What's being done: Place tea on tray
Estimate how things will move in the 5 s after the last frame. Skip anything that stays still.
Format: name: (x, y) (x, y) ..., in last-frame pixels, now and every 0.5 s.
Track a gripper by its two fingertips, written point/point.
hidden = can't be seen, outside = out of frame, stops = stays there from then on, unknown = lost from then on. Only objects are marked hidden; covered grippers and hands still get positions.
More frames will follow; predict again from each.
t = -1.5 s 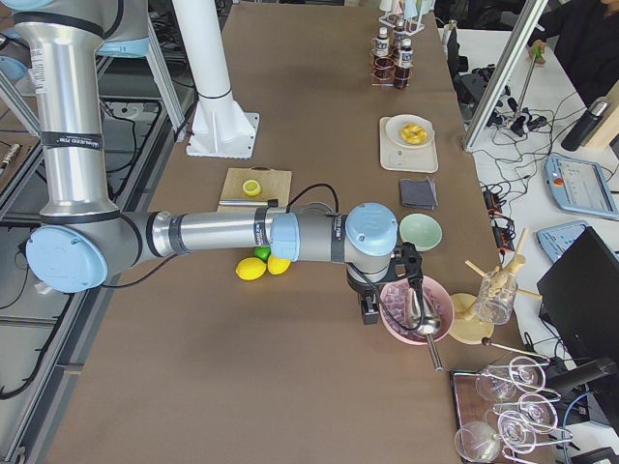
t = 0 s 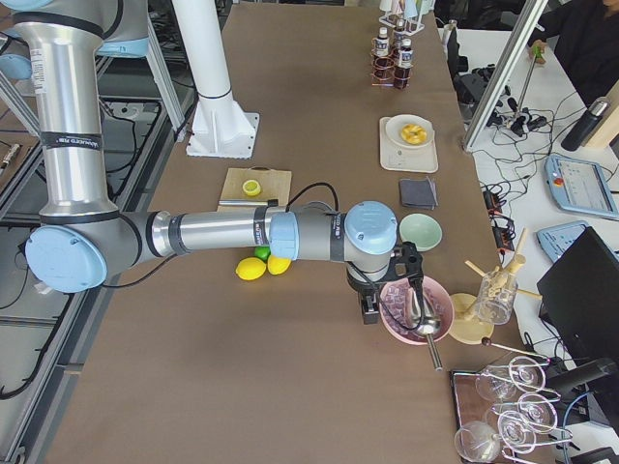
dark tea bottle with white cap: (381, 54) (381, 54) (381, 54) (381, 54) (381, 54) (381, 54) (381, 54) (382, 54) (382, 53) (386, 35) (380, 24)
robot's left gripper: outside outside/(381, 1) outside/(382, 1) (381, 8)/(378, 15) (381, 20)/(378, 28) (385, 22)/(383, 31) (384, 27)/(381, 35) (385, 30)/(383, 37) (387, 31)/(386, 34) (393, 14)/(392, 17) outside

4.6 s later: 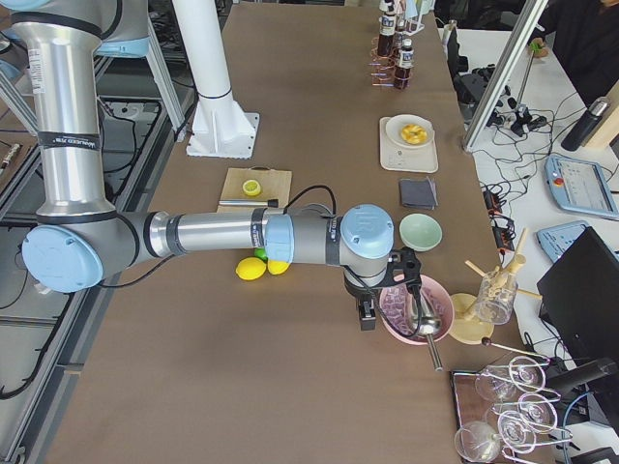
dark tea bottle with white cap: (387, 32) (378, 23) (367, 30) (350, 62) (333, 95) (327, 110) (325, 116) (323, 122) stops
robot's left gripper: (393, 9)/(393, 12) outside outside (361, 34)/(360, 37) (339, 69)/(337, 73) (328, 93)/(326, 97) (329, 97)/(326, 102) (329, 100)/(327, 104) (333, 93)/(327, 104) (343, 84)/(336, 96) (361, 73)/(354, 82)

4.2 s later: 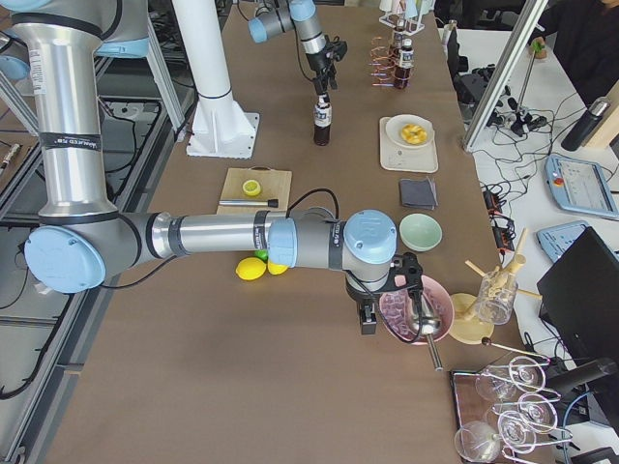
robot's left gripper: (335, 90)/(328, 103) (349, 79)/(343, 91) (367, 66)/(361, 75) (380, 35)/(376, 44) outside/(378, 6) outside outside outside outside outside outside
robot's right gripper: (361, 288)/(366, 325) (363, 287)/(368, 324) (367, 282)/(372, 318) (381, 263)/(386, 298) (398, 208)/(401, 239) (384, 138)/(384, 161) (361, 90)/(360, 109) (342, 86)/(342, 102) (337, 88)/(337, 103) (334, 93)/(334, 106) (331, 94)/(331, 107)

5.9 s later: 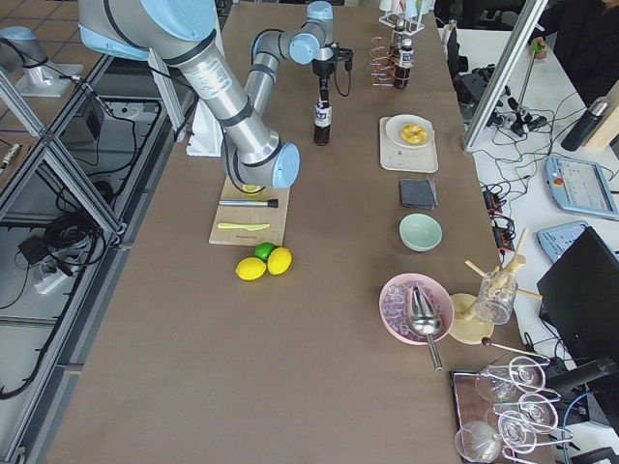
dark tea bottle with white cap: (322, 121) (328, 118) (334, 114) (349, 115) (385, 126) (409, 135) (414, 141) stops
robot's right gripper: (326, 96)/(326, 107) (325, 98)/(325, 107) (326, 96)/(326, 101) (351, 92)/(351, 97) (394, 102)/(395, 108) (418, 112)/(419, 117) (420, 119)/(422, 125) (419, 121)/(421, 127) (420, 109)/(424, 124) (411, 92)/(414, 108) (401, 120)/(404, 137)

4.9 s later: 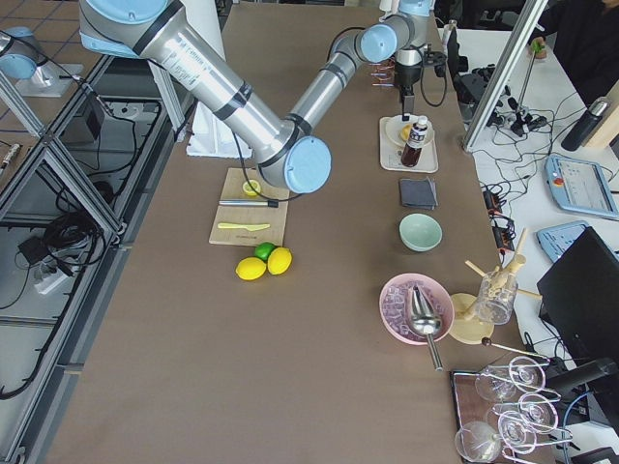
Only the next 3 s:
robot's right gripper: (402, 104)/(405, 120) (388, 167)/(393, 186) (364, 235)/(369, 263) (338, 279)/(339, 314) (335, 305)/(334, 342) (339, 307)/(338, 344) (339, 306)/(339, 344)

